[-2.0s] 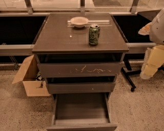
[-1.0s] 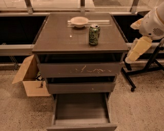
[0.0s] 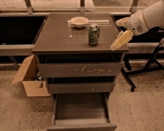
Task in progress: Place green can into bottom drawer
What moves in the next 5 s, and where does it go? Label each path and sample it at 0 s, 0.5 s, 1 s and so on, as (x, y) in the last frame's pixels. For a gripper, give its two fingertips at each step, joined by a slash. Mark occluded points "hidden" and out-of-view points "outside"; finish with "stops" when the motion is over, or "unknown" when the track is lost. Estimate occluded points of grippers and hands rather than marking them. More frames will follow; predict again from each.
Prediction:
robot gripper: (112, 49)/(116, 23) (110, 47)/(114, 22) (107, 44)/(112, 20) (103, 43)/(108, 21) (100, 42)/(105, 21) (98, 42)/(104, 22) (96, 41)/(102, 21) (94, 41)/(99, 22) (92, 39)/(96, 24) (90, 37)/(94, 26) (88, 36)/(93, 24)

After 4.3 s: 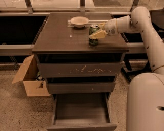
green can: (94, 35) (93, 33) (92, 32) (90, 33) (91, 40) (90, 54) (90, 64) (90, 71) (91, 79) (91, 86) (90, 90)
robot gripper: (90, 37)/(94, 27) (89, 36)/(93, 25) (88, 35)/(92, 23) (87, 37)/(91, 24) (87, 44)/(90, 31) (86, 58)/(89, 45) (86, 68)/(89, 55) (87, 74)/(90, 62) (88, 83)/(91, 71) (87, 89)/(91, 78) (87, 93)/(90, 82)

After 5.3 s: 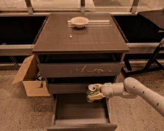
green can: (91, 93) (92, 98) (92, 101) (91, 103) (90, 104) (90, 106) (90, 107) (90, 108) (90, 109) stops
robot gripper: (88, 97)/(90, 86) (89, 101)/(91, 91) (89, 105)/(90, 95) (88, 107)/(89, 97) (88, 108)/(89, 98) (88, 109)/(89, 100) (88, 110)/(89, 101) (88, 111)/(89, 102) (88, 112)/(89, 103) stops

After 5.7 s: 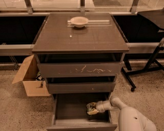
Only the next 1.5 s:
green can: (89, 110) (90, 113) stops
robot gripper: (87, 113)/(88, 104) (89, 116)/(89, 102) (91, 118)/(91, 100) (94, 119)/(94, 98)

